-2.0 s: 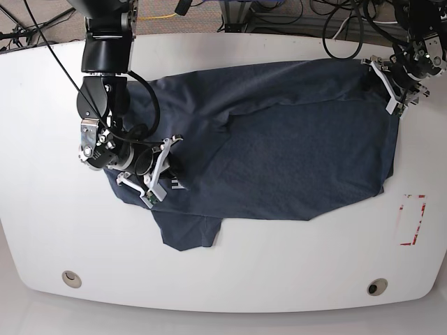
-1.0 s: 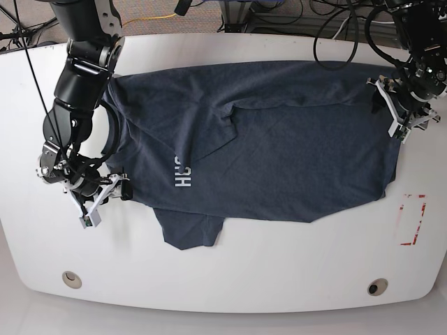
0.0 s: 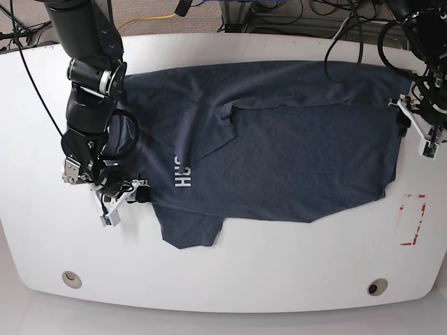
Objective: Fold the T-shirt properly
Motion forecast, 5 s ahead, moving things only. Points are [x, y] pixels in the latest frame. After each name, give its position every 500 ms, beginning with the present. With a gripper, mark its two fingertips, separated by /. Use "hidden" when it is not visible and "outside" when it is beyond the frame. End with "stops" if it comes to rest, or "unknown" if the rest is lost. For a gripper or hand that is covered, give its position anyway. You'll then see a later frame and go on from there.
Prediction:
dark blue T-shirt: [255, 146] [254, 146] [252, 144] [251, 143] [251, 142] [251, 136] [250, 130] [250, 122] [252, 111] [253, 103] [253, 103]
robot's left gripper: [424, 147]/[401, 139] [440, 183]/[411, 190] [412, 183]/[388, 192] [397, 193]/[374, 204] [373, 200]/[368, 202] [381, 204]/[379, 204] [381, 202]/[380, 202] [387, 182]/[386, 182] [389, 147]/[388, 147] [402, 139]/[378, 131] [414, 159]/[391, 154]
robot's right gripper: [146, 200]/[136, 199] [142, 197]/[138, 197] [140, 192]/[136, 192] [140, 188]/[136, 188] [139, 188]/[135, 188] [131, 193]/[129, 193] [114, 197]/[112, 197] [105, 166]/[103, 167] [122, 126]/[120, 127] [135, 107]/[107, 120] [132, 129]/[104, 139]

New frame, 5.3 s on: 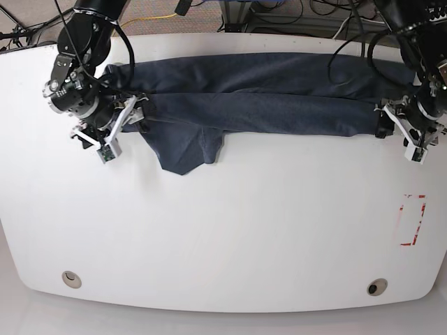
robot's left gripper: [404, 151]/[380, 144] [410, 128]/[385, 121] [374, 129]/[349, 120] [420, 119]/[397, 116] [445, 134]/[422, 130] [430, 142]/[405, 138] [423, 145]/[399, 143] [401, 141]/[377, 137] [438, 120]/[417, 120] outside/[446, 127] outside/[428, 136]
robot's right gripper: [140, 133]/[113, 144] [161, 126]/[153, 130] [166, 114]/[159, 117] [167, 122]/[161, 124] [165, 123]/[159, 125] stops

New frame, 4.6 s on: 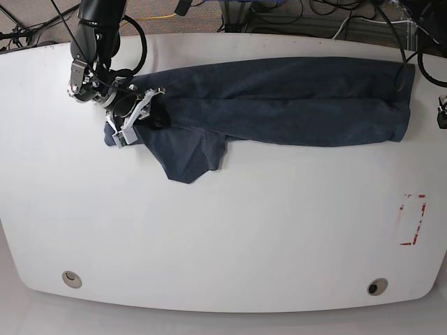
dark blue T-shirt: [258, 110] [258, 110] [253, 107] [252, 106] [252, 105] [252, 105] [250, 103] [250, 99] stops
robot's left gripper: outside/[446, 132] [433, 138]/[411, 138] [402, 140]/[378, 138] [414, 119]/[393, 119] [414, 118]/[392, 118] [413, 118]/[391, 118] [412, 118]/[390, 118] [412, 118]/[390, 118] [406, 117]/[384, 115] [408, 118]/[386, 116] [416, 128]/[393, 125]
robot's right gripper: [163, 122]/[157, 124] [163, 122]/[157, 124] [159, 119]/[152, 121] [152, 142]/[131, 150] [153, 162]/[134, 166] [179, 158]/[167, 161] [146, 152]/[145, 153] [146, 115]/[145, 116] [139, 101]/[139, 102] [112, 90]/[84, 92] [132, 99]/[112, 104]

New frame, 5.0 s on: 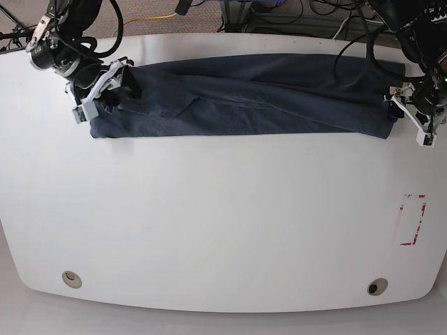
dark blue T-shirt: [249, 96] [249, 99] [248, 101] [247, 100] [246, 100] [237, 103] [222, 108] [207, 115] [201, 115] stops
robot's left gripper: [416, 128]/[393, 125] [426, 129]/[401, 128] [419, 104]/[394, 106] [407, 106]/[383, 107] [380, 111]/[375, 111] [372, 120]/[369, 119] [304, 126]/[300, 124] [267, 146]/[264, 143] [253, 145]/[249, 141] [225, 154]/[207, 134] [282, 161]/[263, 142]
robot's right gripper: [132, 99]/[112, 104] [141, 97]/[133, 98] [138, 102]/[131, 103] [139, 101]/[131, 103] [139, 102]/[131, 103] [139, 102]/[131, 103] [142, 102]/[134, 103] [142, 102]/[134, 103] [142, 102]/[134, 103] [143, 106]/[135, 107] [134, 133]/[125, 134]

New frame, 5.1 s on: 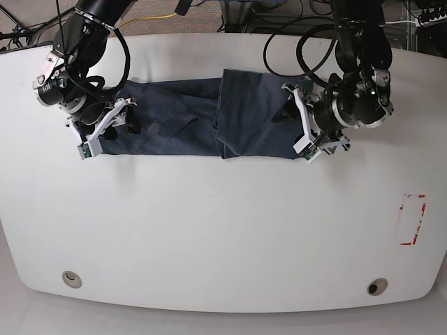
dark blue T-shirt: [201, 116] [201, 116] [201, 116] [201, 114] [196, 121] [196, 129] [208, 134] [214, 135] [216, 135] stops
robot's left gripper: [292, 151]/[273, 132] [295, 127]/[276, 111] [296, 125]/[277, 110] [296, 124]/[277, 109] [287, 125]/[270, 113] [259, 132]/[242, 123] [249, 128]/[232, 118] [248, 127]/[231, 117] [253, 128]/[236, 117] [283, 139]/[267, 130] [364, 143]/[349, 137]
robot's right gripper: [136, 135]/[119, 139] [101, 136]/[78, 131] [110, 129]/[92, 122] [125, 123]/[117, 121] [110, 128]/[107, 128] [148, 133]/[144, 135] [191, 143]/[187, 146] [213, 152]/[209, 153] [239, 132]/[216, 150] [237, 136]/[213, 157] [256, 135]/[237, 148]

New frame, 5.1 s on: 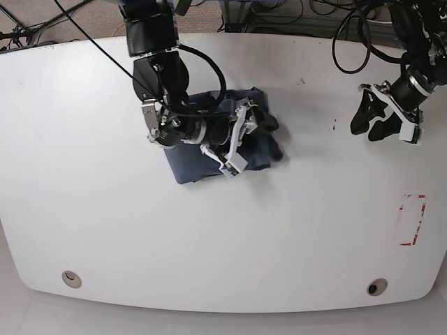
dark blue T-shirt: [220, 135] [220, 135] [220, 135] [220, 136] [222, 137] [234, 139] [260, 141] [291, 143] [322, 145] [384, 134] [441, 121]
robot's left gripper: [370, 145]/[355, 139] [344, 143]/[330, 135] [274, 149]/[260, 137] [245, 135]/[231, 124] [251, 157]/[239, 148] [268, 182]/[256, 173] [285, 198]/[271, 186] [271, 170]/[252, 162] [308, 159]/[287, 154] [418, 143]/[399, 141] outside/[440, 143]
robot's right gripper: [268, 133]/[250, 147] [282, 131]/[264, 150] [203, 160]/[188, 171] [193, 174]/[186, 179] [178, 158]/[172, 162] [219, 123]/[213, 129] [257, 117]/[251, 124] [194, 147]/[187, 153] [174, 153]/[166, 158] stops

